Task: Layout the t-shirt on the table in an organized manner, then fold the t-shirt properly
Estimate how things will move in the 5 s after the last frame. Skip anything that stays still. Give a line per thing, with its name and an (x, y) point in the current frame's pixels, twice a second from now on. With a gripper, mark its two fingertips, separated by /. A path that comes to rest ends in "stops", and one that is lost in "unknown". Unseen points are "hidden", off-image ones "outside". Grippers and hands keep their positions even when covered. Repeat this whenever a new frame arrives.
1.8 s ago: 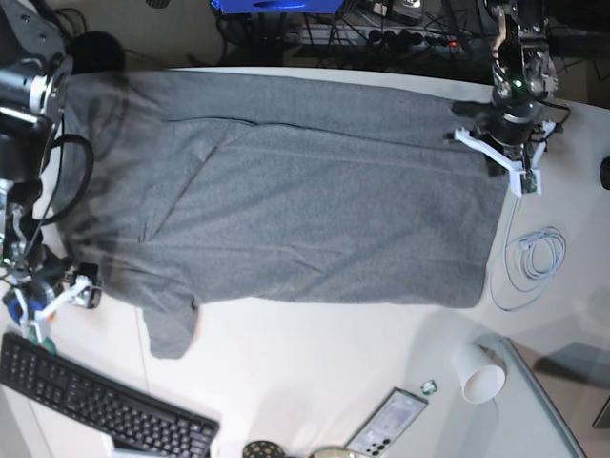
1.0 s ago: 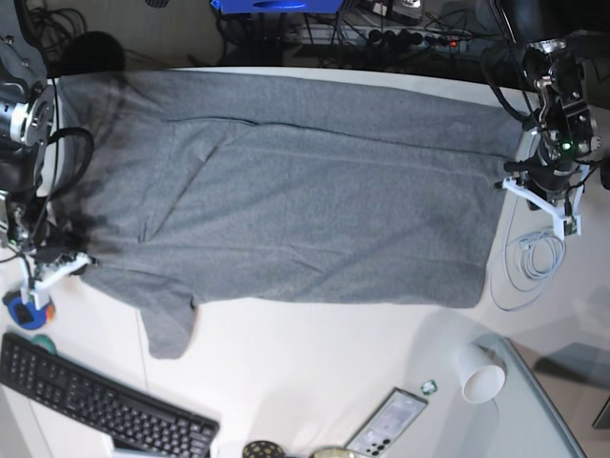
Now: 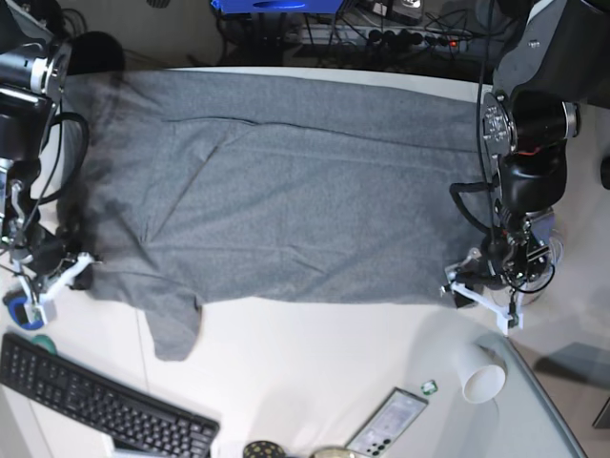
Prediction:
grey t-shirt: (273, 193) (273, 193) (273, 193) (270, 190) (264, 172) (260, 163) stops
robot's left gripper: (489, 282)/(457, 293) (489, 274)/(458, 286) (475, 281)/(472, 282) (489, 283)/(487, 284) (484, 210)/(481, 210) (467, 184)/(464, 184) (487, 192)/(458, 186) (519, 207)/(476, 210) (497, 197)/(465, 201) (479, 208)/(477, 208) (480, 212)/(477, 213)
robot's right gripper: (85, 291)/(83, 291) (87, 291)/(84, 291) (87, 291)/(84, 291) (80, 291)/(77, 291) (72, 231)/(69, 232) (85, 190)/(70, 191) (85, 196)/(65, 197) (83, 214)/(56, 216) (81, 216)/(55, 219) (91, 253)/(61, 256) (130, 241)/(97, 245)

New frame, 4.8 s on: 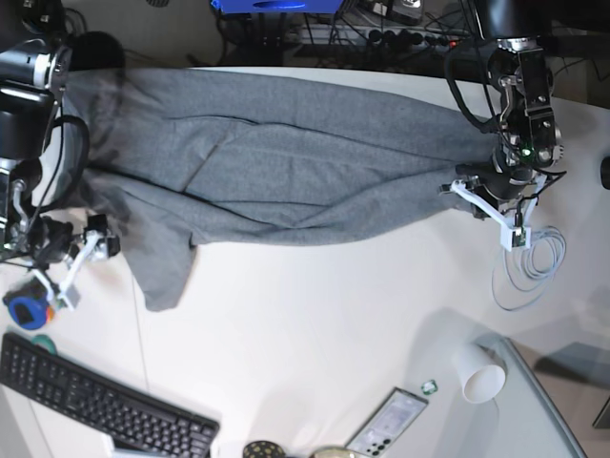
grey t-shirt: (259, 162) (259, 162) (259, 162) (261, 163) (264, 169) (267, 185) (267, 186) (266, 181) (265, 168) (265, 168) (268, 161)
robot's left gripper: (480, 212)/(477, 213) (480, 213)/(477, 214) (481, 214)/(478, 215) (483, 215)/(480, 215) (491, 257)/(488, 257) (490, 298)/(487, 299) (484, 279)/(482, 279) (487, 257)/(484, 257) (478, 219)/(475, 219) (478, 212)/(475, 211) (489, 247)/(486, 246)
robot's right gripper: (117, 254)/(83, 258) (131, 243)/(99, 245) (133, 241)/(113, 242) (138, 241)/(136, 241) (129, 282)/(128, 283) (125, 336)/(123, 337) (129, 318)/(127, 319) (134, 265)/(132, 266) (115, 223)/(113, 224) (123, 223)/(122, 224) (90, 224)/(88, 225)

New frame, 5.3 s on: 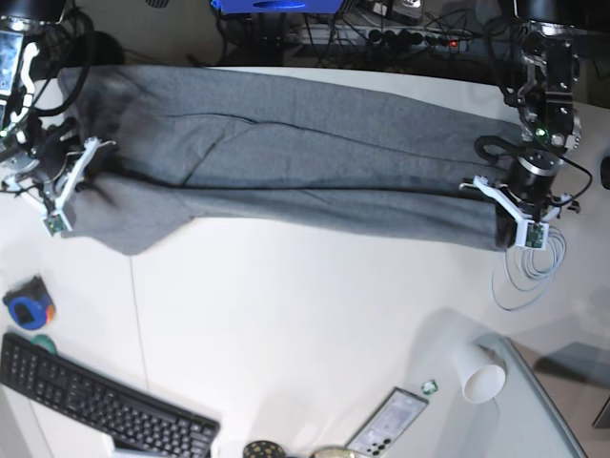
grey t-shirt: (271, 156) (272, 149) (272, 147) (272, 145) stops
robot's left gripper: (508, 244)/(505, 244) (512, 221)/(509, 221) (512, 223)/(509, 222) (518, 215)/(515, 215) (489, 196)/(486, 195) (492, 182)/(490, 181) (495, 170)/(492, 169) (493, 176)/(490, 174) (496, 175)/(493, 174) (522, 188)/(483, 170) (505, 143)/(505, 143)
robot's right gripper: (91, 191)/(89, 192) (121, 165)/(119, 166) (133, 139)/(131, 140) (147, 124)/(145, 124) (139, 125)/(119, 132) (100, 208)/(98, 208) (70, 197)/(69, 197) (66, 233)/(65, 233) (94, 221)/(93, 222) (95, 213)/(93, 213) (97, 205)/(95, 205)

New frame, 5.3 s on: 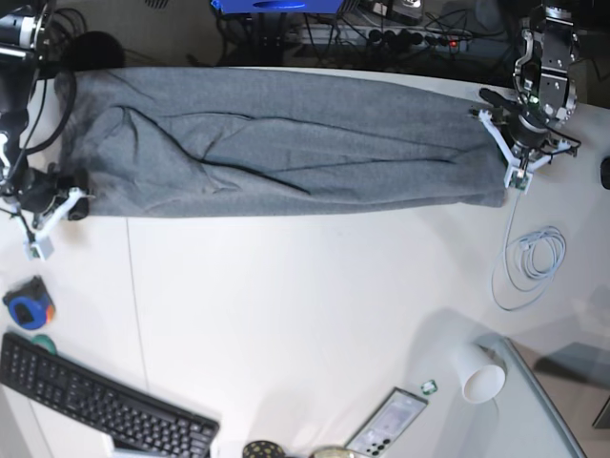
grey t-shirt: (271, 144) (269, 146) (269, 146) (266, 145) (265, 145) (265, 145) (263, 150) (261, 156) (261, 156) (260, 156) (276, 161)
robot's left gripper: (509, 162)/(509, 162) (521, 186)/(521, 186) (525, 182)/(524, 182) (529, 184)/(529, 184) (530, 193)/(529, 193) (500, 204)/(499, 204) (508, 179)/(507, 179) (523, 214)/(523, 214) (537, 167)/(506, 164) (511, 156)/(471, 161) (492, 169)/(463, 176)
robot's right gripper: (81, 218)/(79, 218) (93, 237)/(87, 238) (149, 220)/(120, 230) (140, 187)/(136, 188) (161, 154)/(151, 158) (127, 196)/(120, 198) (100, 201)/(98, 201) (99, 205)/(97, 206) (121, 222)/(118, 223) (118, 216)/(116, 217) (118, 216)/(116, 217)

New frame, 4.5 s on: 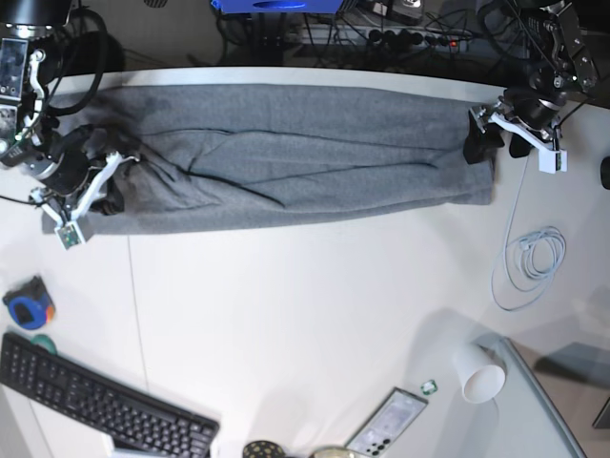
grey t-shirt: (260, 156) (276, 161) (292, 165) (296, 167) (282, 166) (268, 165) (258, 164) stops
robot's left gripper: (511, 156)/(471, 161) (492, 169)/(463, 176) (492, 178)/(488, 178) (501, 209)/(496, 208) (355, 210)/(349, 208) (329, 198)/(324, 195) (321, 206)/(316, 203) (316, 209)/(311, 206) (308, 207)/(298, 201) (283, 222)/(249, 196) (297, 226)/(297, 226)

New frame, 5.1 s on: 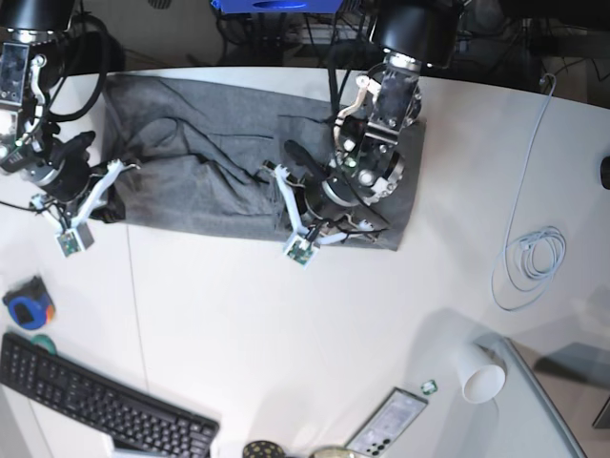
grey t-shirt: (254, 164) (254, 164) (254, 164) (254, 164) (254, 164) (254, 164) (245, 165) (236, 165) (234, 173) (232, 181) (233, 187)
robot's left gripper: (290, 227)/(290, 227) (287, 242)/(287, 242) (343, 184)/(343, 184) (480, 194)/(480, 194) (456, 197)/(455, 197) (410, 204)/(409, 204) (392, 204)/(392, 204) (392, 203)/(392, 203) (377, 201)/(377, 201) (334, 208)/(334, 208) (301, 202)/(300, 201)
robot's right gripper: (120, 224)/(117, 225) (119, 224)/(116, 225) (122, 231)/(90, 228) (101, 179)/(74, 167) (118, 170)/(93, 157) (132, 157)/(106, 150) (136, 169)/(112, 160) (135, 165)/(121, 160) (126, 176)/(125, 175) (144, 209)/(142, 209) (183, 219)/(181, 219)

